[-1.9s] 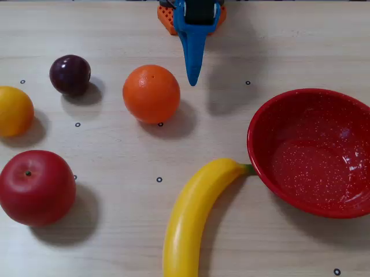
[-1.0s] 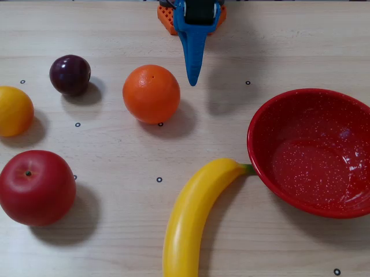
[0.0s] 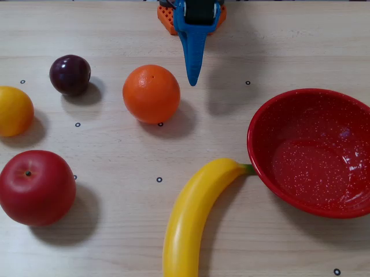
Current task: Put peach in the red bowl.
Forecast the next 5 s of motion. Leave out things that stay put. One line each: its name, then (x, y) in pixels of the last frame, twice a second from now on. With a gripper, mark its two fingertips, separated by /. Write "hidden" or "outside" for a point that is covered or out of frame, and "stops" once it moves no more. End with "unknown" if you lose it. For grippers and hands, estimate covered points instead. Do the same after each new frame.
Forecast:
blue gripper: (193, 84)/(193, 85) (193, 84)/(193, 85) (193, 84)/(193, 85) (192, 85)/(192, 87) outside outside outside outside outside (17, 34)/(22, 35) (12, 52)/(11, 54)

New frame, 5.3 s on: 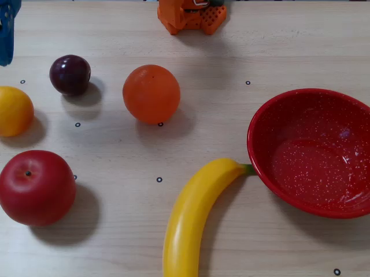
blue gripper: (8, 63)/(3, 65) (0, 59)/(0, 70) (0, 60)/(0, 82) (0, 63)/(0, 92) (3, 69)/(0, 104) (17, 83)/(3, 122) (23, 89)/(7, 131) (23, 94)/(7, 135) (21, 98)/(4, 140) stops

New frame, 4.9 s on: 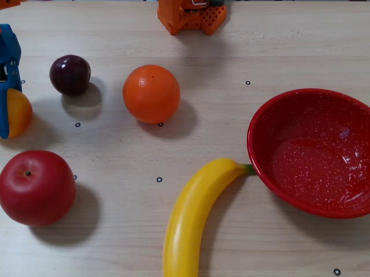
yellow peach: (6, 113) (0, 113) (0, 115) (0, 116) (0, 117) (0, 119) (0, 120) (0, 116) (0, 107) (0, 97) (0, 87)
blue gripper: (20, 98)/(5, 138) (22, 102)/(10, 137) (23, 102)/(9, 141) (18, 103)/(0, 143) (15, 105)/(0, 145) (11, 106)/(0, 146) (9, 106)/(0, 144) (8, 102)/(0, 137) (9, 93)/(0, 127) (9, 83)/(0, 116) (5, 72)/(0, 105)

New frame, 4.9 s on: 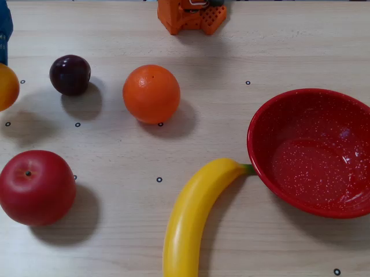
yellow peach: (0, 87) hidden (0, 62) (118, 79) (264, 102) (301, 112) (339, 123) (330, 135) (321, 147) (316, 155) (316, 156)
blue gripper: (5, 72)/(0, 105) outside (0, 68)/(0, 70) (102, 87)/(142, 92) (221, 100)/(311, 109) (262, 114)/(340, 116) (304, 129)/(369, 123) (295, 137)/(369, 132) (287, 146)/(369, 142) (276, 138)/(357, 137) (259, 107)/(325, 110)

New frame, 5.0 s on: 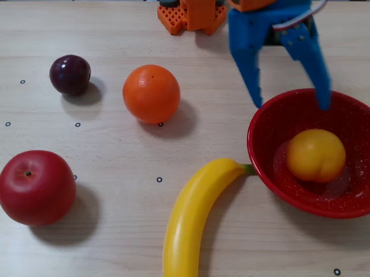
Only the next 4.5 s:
blue gripper: (259, 107)/(325, 110) (210, 77)/(217, 77) (174, 17)/(177, 18) outside (185, 27)/(187, 28) (193, 73)/(194, 75) (193, 78)/(194, 79) (193, 82)/(194, 84) stops

